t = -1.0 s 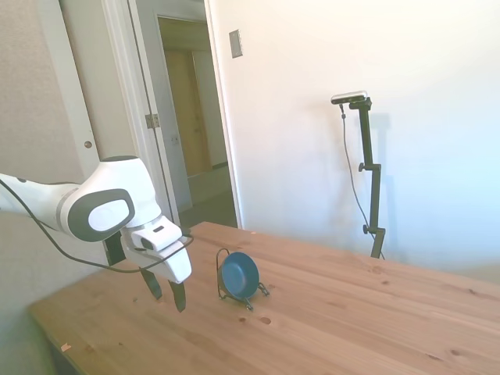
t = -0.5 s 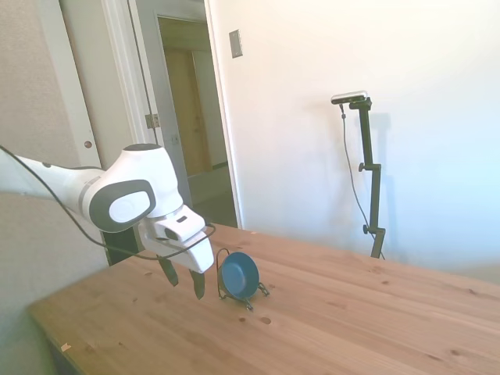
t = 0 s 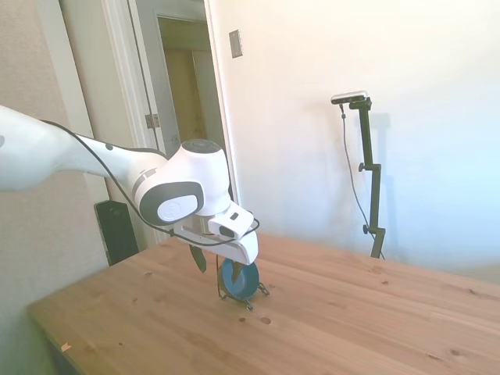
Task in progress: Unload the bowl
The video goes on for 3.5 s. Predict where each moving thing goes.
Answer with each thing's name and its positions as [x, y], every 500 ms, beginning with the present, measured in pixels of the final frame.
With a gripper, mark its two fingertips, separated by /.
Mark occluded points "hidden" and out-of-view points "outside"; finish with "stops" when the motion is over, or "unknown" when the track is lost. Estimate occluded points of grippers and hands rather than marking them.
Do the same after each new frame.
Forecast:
blue bowl: [240, 275] [240, 275] [240, 275] [240, 275] [240, 275] [242, 273] [228, 282] [220, 313]
gripper: [233, 281]/[205, 270] [232, 279]/[203, 272] [231, 277]/[202, 272] [229, 277]/[208, 273] [225, 276]/[217, 274] [224, 270]/[224, 270] [205, 271]/[205, 271] [200, 315]/[200, 315]

